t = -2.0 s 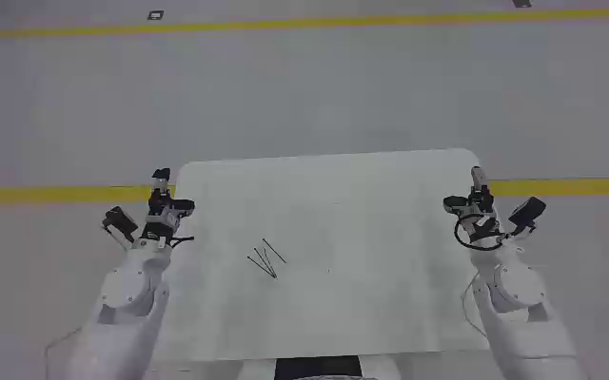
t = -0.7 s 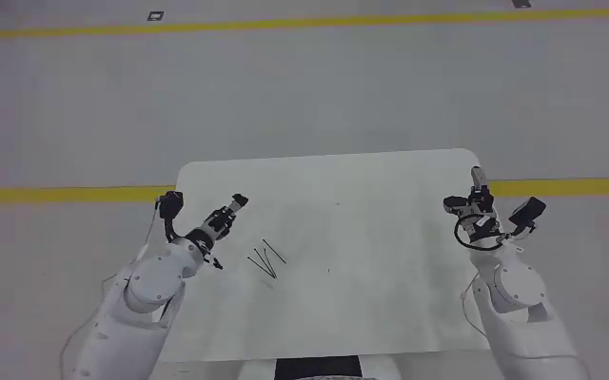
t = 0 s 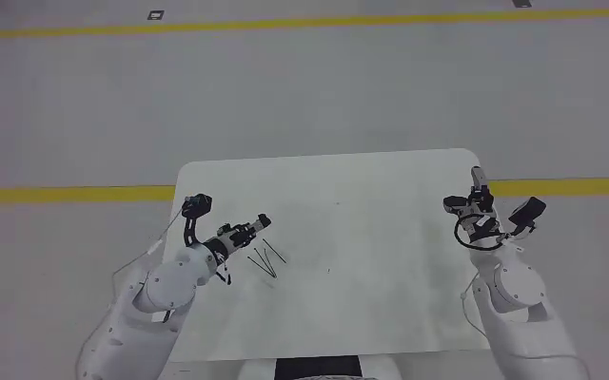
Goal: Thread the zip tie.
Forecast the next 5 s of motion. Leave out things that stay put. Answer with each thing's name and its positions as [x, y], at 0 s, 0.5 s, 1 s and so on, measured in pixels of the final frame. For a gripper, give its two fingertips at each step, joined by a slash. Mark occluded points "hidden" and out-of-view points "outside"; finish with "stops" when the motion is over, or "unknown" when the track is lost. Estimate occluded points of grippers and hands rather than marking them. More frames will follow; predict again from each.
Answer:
robot's left gripper: [232, 233]/[269, 218] [233, 250]/[278, 242] [240, 251]/[288, 250] [234, 263]/[285, 262] [243, 264]/[294, 264] [244, 263]/[294, 260] [246, 257]/[297, 255] [236, 254]/[288, 251] [253, 258]/[283, 254] [253, 258]/[279, 254] [257, 258]/[276, 255]

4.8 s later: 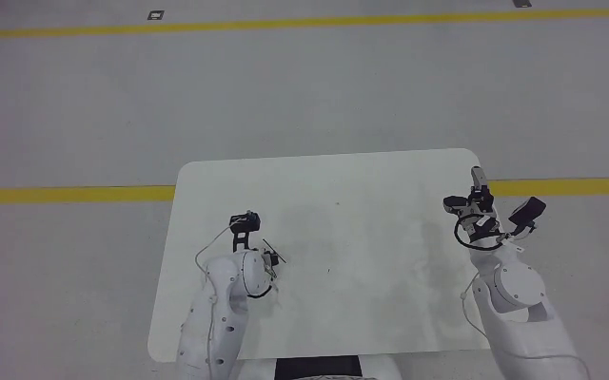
robot's left gripper: [256, 259]/[277, 256] [254, 258]/[276, 254] [259, 257]/[277, 254] [260, 258]/[275, 255] [262, 259]/[275, 257] [263, 259]/[274, 257] [269, 258]/[269, 258] [269, 257]/[270, 257] [263, 260]/[281, 257] [269, 259]/[278, 257] [270, 260]/[279, 259]

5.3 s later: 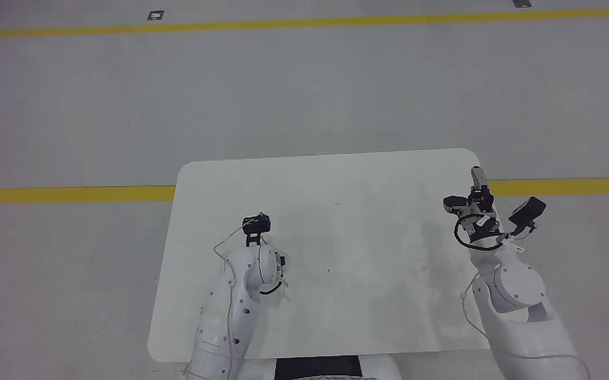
black zip tie: hidden hidden [266, 264] [266, 265] [266, 267] [266, 268] [266, 273] [265, 275] [267, 278] [268, 285] [265, 286]
robot's left gripper: [274, 260]/[275, 260] [274, 258]/[275, 257] [269, 261]/[270, 261] [268, 263]/[268, 263] [268, 263]/[268, 263] [268, 265]/[268, 265] [269, 269]/[269, 269] [268, 271]/[269, 271] [270, 273]/[270, 273] [272, 282]/[273, 282] [269, 283]/[269, 283]

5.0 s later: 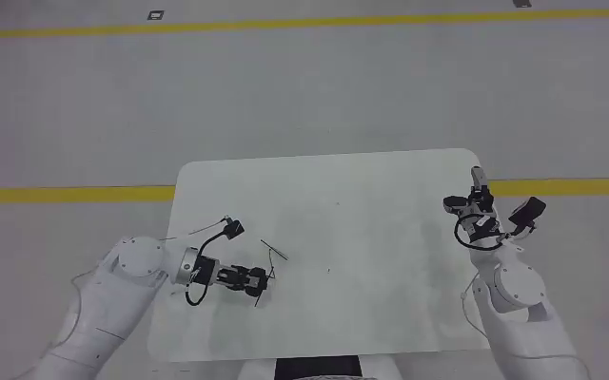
black zip tie: [265, 286] [268, 282] [266, 276] [260, 273] [248, 264] [235, 256] [236, 256] [234, 255] [226, 256] [228, 258] [230, 260]
robot's left gripper: [269, 283]/[269, 283] [275, 278]/[275, 278] [269, 274]/[269, 274] [265, 266]/[265, 266] [241, 251]/[241, 251] [239, 252]/[239, 252] [239, 252]/[239, 252] [238, 252]/[238, 252] [228, 250]/[227, 250] [230, 253]/[230, 253] [233, 257]/[232, 257]
robot's right gripper: [479, 165]/[451, 198] [479, 165]/[451, 198] [479, 165]/[451, 198] [479, 165]/[451, 198] [479, 165]/[451, 198] [395, 158]/[389, 187] [323, 168]/[335, 189] [319, 170]/[331, 190] [277, 179]/[294, 192] [267, 184]/[282, 197] [276, 201]/[278, 220]

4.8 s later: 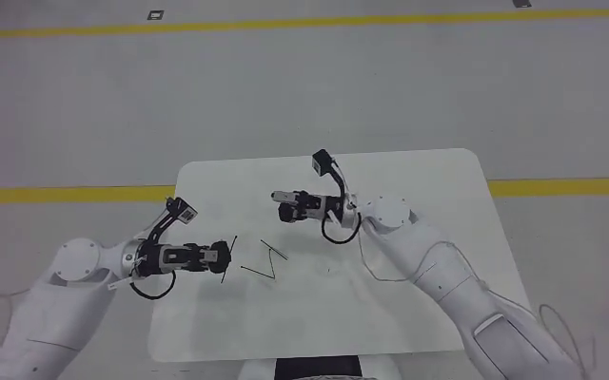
robot's right gripper: [274, 195]/[280, 211] [275, 206]/[275, 226] [268, 213]/[267, 255] [259, 212]/[262, 260] [250, 218]/[255, 272] [244, 215]/[249, 270] [244, 210]/[249, 260] [239, 230]/[241, 241] [238, 232]/[240, 245] [236, 238]/[237, 244] [236, 242]/[236, 243]

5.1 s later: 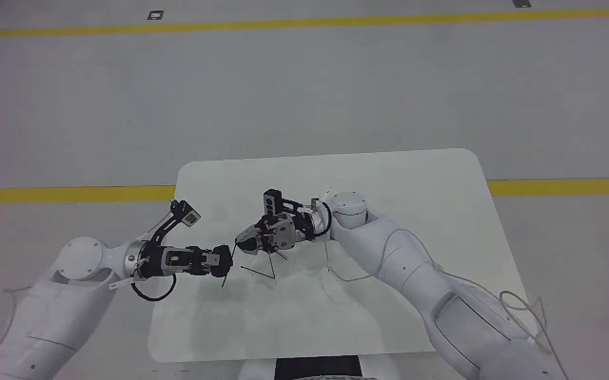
black zip tie: [229, 264] [232, 256] [232, 244] [241, 220] [244, 215] [246, 210] [245, 210] [241, 212] [236, 213] stops
robot's left gripper: [234, 260]/[234, 260] [234, 260]/[234, 260] [234, 263]/[221, 255] [232, 264]/[218, 255] [233, 246]/[213, 229] [236, 236]/[215, 214] [240, 229]/[218, 204] [242, 228]/[220, 202] [246, 231]/[224, 205] [247, 223]/[227, 200] [243, 210]/[243, 210]
robot's right gripper: [236, 242]/[236, 243] [239, 235]/[239, 236] [242, 223]/[242, 224] [252, 205]/[252, 206] [256, 200]/[256, 200] [259, 198]/[259, 198] [257, 199]/[257, 200] [255, 201]/[255, 202] [252, 200]/[252, 200] [251, 205]/[251, 205] [251, 209]/[251, 209]

